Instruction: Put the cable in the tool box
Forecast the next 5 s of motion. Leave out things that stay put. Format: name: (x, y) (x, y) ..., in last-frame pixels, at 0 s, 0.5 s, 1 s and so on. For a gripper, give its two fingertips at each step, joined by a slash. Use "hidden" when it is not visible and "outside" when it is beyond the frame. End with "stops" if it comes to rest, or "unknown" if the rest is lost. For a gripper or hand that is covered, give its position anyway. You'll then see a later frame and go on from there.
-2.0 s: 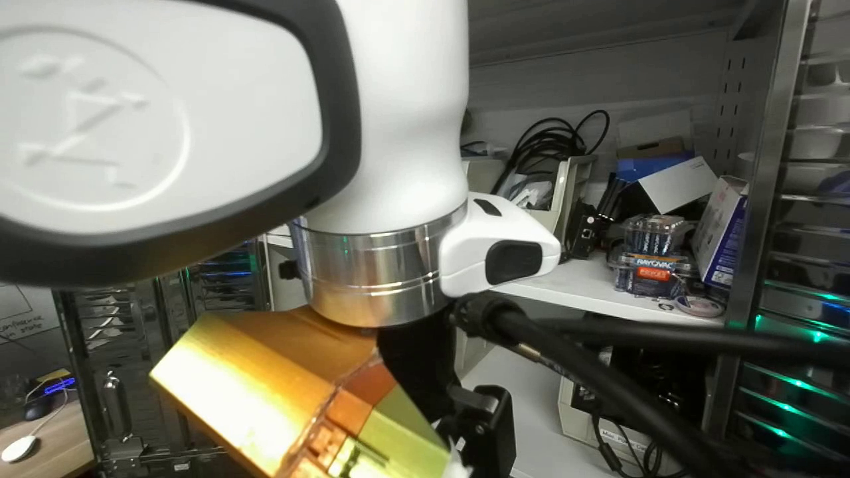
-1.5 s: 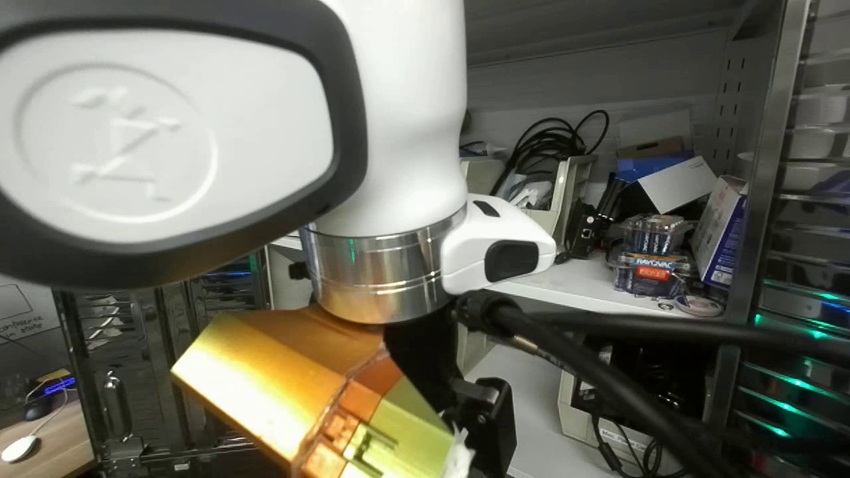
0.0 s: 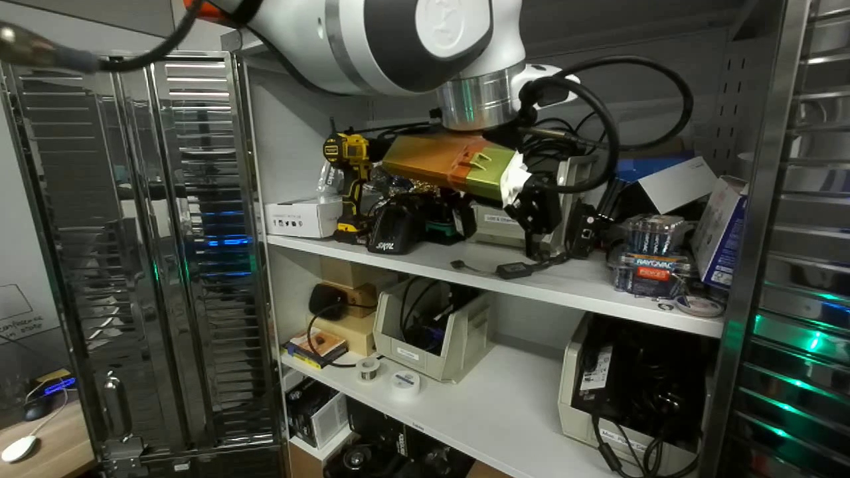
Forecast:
black adapter cable: (511, 268) (511, 268) (511, 268) (511, 268) (511, 268) (509, 268) (502, 271) (490, 276) (507, 264) (532, 247) (556, 230)
gripper: (532, 254)/(474, 237) (547, 255)/(496, 237) (544, 270)/(496, 251) (538, 283)/(493, 260) (525, 281)/(482, 259) (524, 278)/(490, 262) (515, 276)/(498, 269) (507, 280)/(489, 273) (501, 265)/(479, 260) (521, 199)/(498, 198) (579, 168)/(555, 167)

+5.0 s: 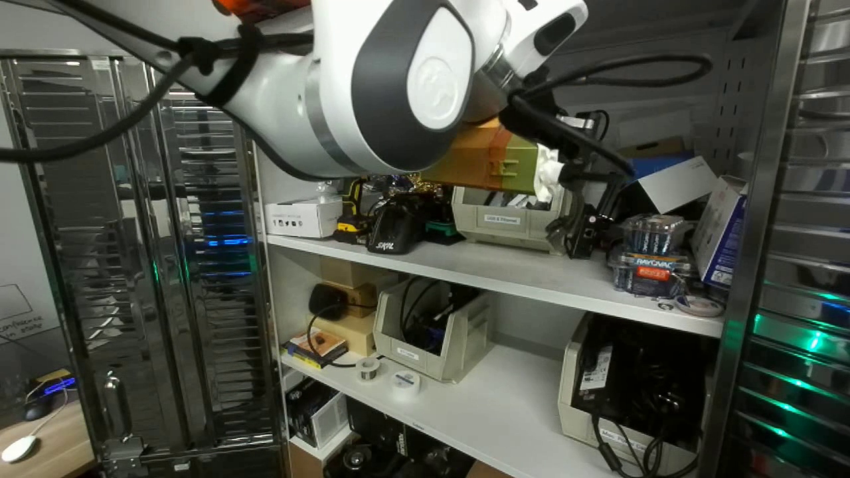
black adapter cable: (556, 230) (514, 215) (513, 207) (533, 203) (547, 203) (545, 212) (542, 219) (538, 218) stops
gripper: (579, 168)/(555, 167) (535, 160)/(519, 153) (516, 133)/(502, 125) (539, 137)/(523, 129) (548, 162)/(533, 154) (547, 185)/(528, 176) (544, 193)/(505, 174) (541, 176)/(499, 160) (518, 204)/(468, 187) (481, 262)/(417, 240) (462, 254)/(382, 233)

